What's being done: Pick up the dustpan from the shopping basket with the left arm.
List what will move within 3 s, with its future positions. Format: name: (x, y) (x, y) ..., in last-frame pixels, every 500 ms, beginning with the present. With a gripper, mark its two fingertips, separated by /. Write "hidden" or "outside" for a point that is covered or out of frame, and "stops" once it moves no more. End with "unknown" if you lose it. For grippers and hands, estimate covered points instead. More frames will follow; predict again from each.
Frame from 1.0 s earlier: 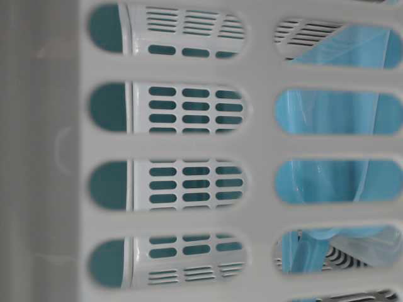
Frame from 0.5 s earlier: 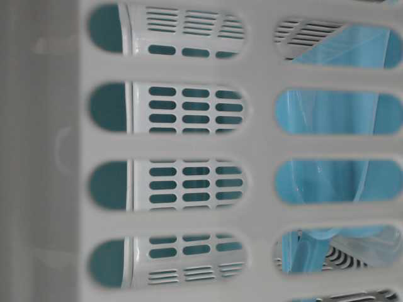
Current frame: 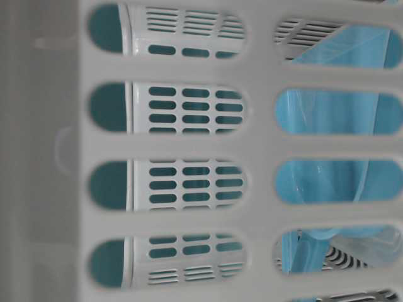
blue plastic dustpan: (345, 142) (345, 142) (345, 141) (343, 140) (193, 126) hidden hidden
black robot gripper: outside outside (289, 261)/(265, 243) (327, 257)/(318, 249) (207, 243)/(198, 235) outside outside

